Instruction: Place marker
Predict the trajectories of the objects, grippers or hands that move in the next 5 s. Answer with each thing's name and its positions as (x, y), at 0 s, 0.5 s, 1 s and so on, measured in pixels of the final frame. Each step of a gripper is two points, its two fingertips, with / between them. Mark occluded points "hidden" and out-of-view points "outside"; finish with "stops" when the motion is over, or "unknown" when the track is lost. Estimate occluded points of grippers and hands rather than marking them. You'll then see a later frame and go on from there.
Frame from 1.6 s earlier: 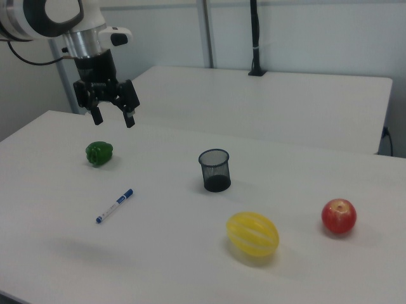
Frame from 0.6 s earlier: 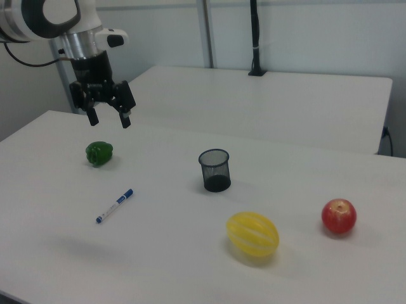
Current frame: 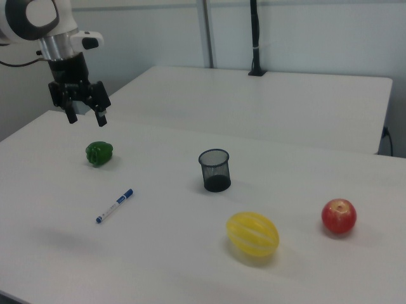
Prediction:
blue and white marker: (115, 206) (115, 206) (115, 206) (115, 206) (115, 206) (115, 206) (115, 206) (115, 206) (115, 206) (107, 182) (99, 156)
gripper: (103, 125)/(76, 123) (106, 128)/(79, 124) (119, 157)/(95, 151) (123, 180)/(102, 174) (130, 188)/(108, 182) (134, 195)/(115, 190) (132, 200)/(119, 196) (130, 201)/(121, 199) (127, 201)/(123, 199) (127, 197)/(123, 196) (118, 158)/(114, 157)

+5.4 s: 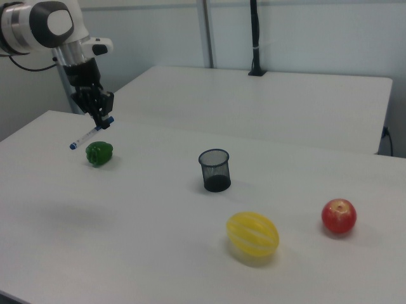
blue and white marker: (92, 133) (107, 136) (144, 127) (178, 120) (194, 123) (207, 128) (212, 141) (215, 153) (218, 164) stops
gripper: (107, 128)/(103, 128) (122, 131)/(117, 130) (169, 128)/(164, 127) (191, 104)/(186, 104) (206, 106)/(201, 105) (215, 113)/(210, 113) (220, 125)/(216, 124) (220, 133)/(215, 132) (228, 134)/(207, 130) (229, 134)/(205, 129) (225, 130)/(201, 126)

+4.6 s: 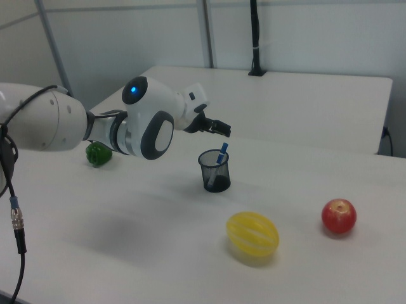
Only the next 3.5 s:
gripper: (228, 133)/(205, 129) (221, 128)/(197, 124) (198, 116)/(174, 114) (183, 115)/(159, 114) (161, 117)/(136, 116) (138, 123)/(112, 121) (121, 123)/(93, 121) (121, 128)/(94, 125)

